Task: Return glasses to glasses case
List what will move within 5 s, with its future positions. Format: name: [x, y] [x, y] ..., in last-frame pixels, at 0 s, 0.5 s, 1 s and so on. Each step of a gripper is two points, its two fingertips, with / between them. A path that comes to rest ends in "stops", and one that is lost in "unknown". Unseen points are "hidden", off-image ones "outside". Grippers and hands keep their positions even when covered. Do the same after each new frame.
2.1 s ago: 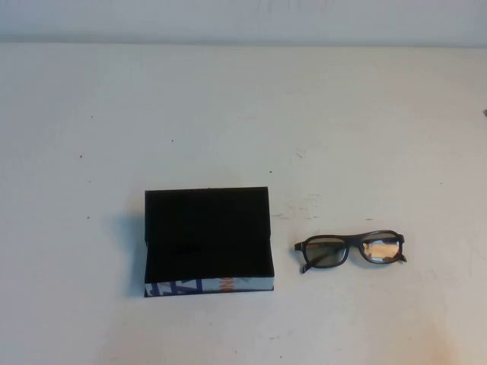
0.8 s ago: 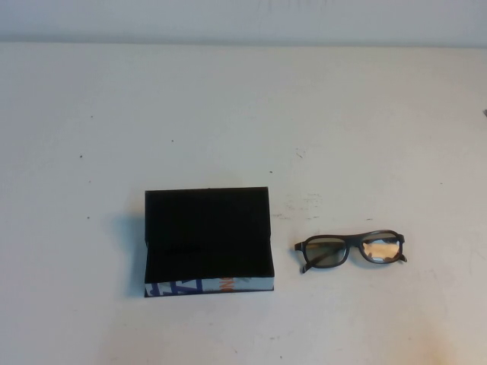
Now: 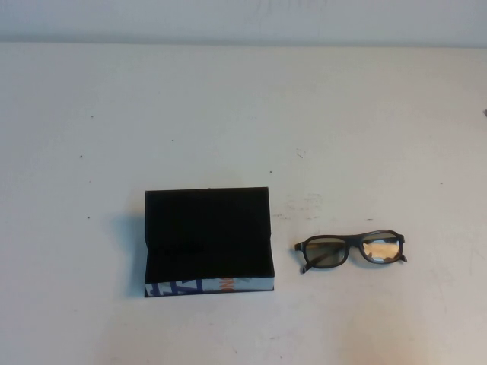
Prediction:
dark-framed glasses: [351, 250] [351, 250] [351, 250] [351, 250] [351, 250] [351, 250] [352, 252] [353, 255] [361, 255] [351, 251] [241, 252]
robot's right gripper: outside outside [391, 286]/[391, 286] [362, 258]/[361, 226] [363, 269]/[355, 236] [352, 262]/[345, 232] [355, 266]/[347, 238] [357, 259]/[353, 246] [360, 258]/[359, 256] [369, 256]/[369, 255] [247, 247]/[247, 245]

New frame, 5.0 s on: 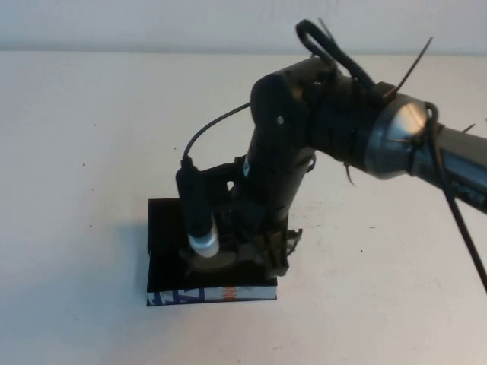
dark-framed glasses: [241, 252] [218, 263] [212, 260] [211, 262] [210, 265] [211, 268] stops
robot's right gripper: [247, 247]/[247, 245] [220, 264]/[219, 263] [210, 262]/[210, 261] [207, 264]/[207, 262] [209, 267]/[209, 266] [205, 269]/[205, 268] [209, 267]/[209, 266] [210, 271]/[210, 270] [211, 280]/[211, 260] [212, 255]/[213, 235] [213, 206]/[214, 206]

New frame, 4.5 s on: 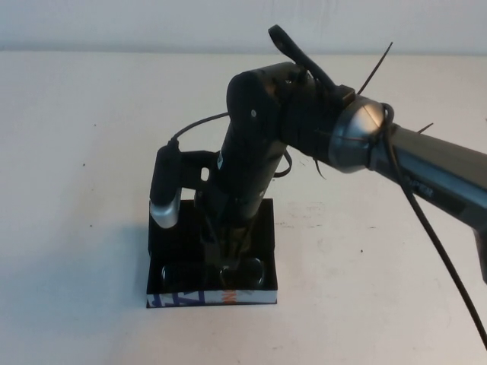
black glasses case with patterned side: [212, 252] [211, 249] [210, 246] [209, 245] [209, 245] [209, 245] [210, 246] [211, 248] [212, 250] [209, 258] [207, 265]
robot's left gripper: outside outside outside [40, 300]/[40, 300] [159, 289]/[159, 289] [214, 306]/[214, 306] [209, 312]/[209, 312] [207, 299]/[207, 299] stops
robot's right gripper: [212, 255]/[213, 235] [213, 206]/[214, 206] [214, 202]/[215, 202] [235, 175]/[236, 175] [231, 169]/[232, 169] [240, 157]/[240, 157] [233, 154]/[234, 154] [221, 164]/[222, 164] [227, 190]/[227, 190] [203, 199]/[203, 199] [209, 257]/[209, 257]

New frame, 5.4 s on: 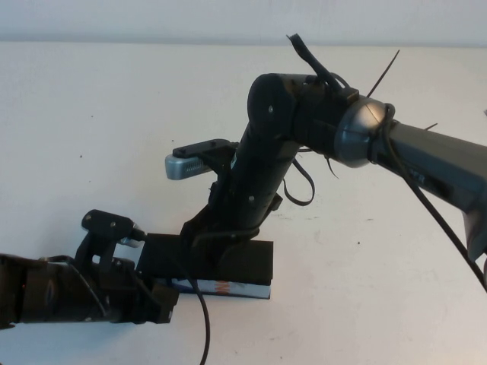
robot's left gripper: [208, 299]/[208, 299] [214, 303]/[214, 303] [206, 246]/[206, 246] outside outside outside outside outside outside outside outside
robot's right gripper: [216, 264]/[216, 264] [217, 271]/[217, 271] [225, 209]/[225, 209] [375, 228]/[375, 228] outside outside outside outside outside outside outside

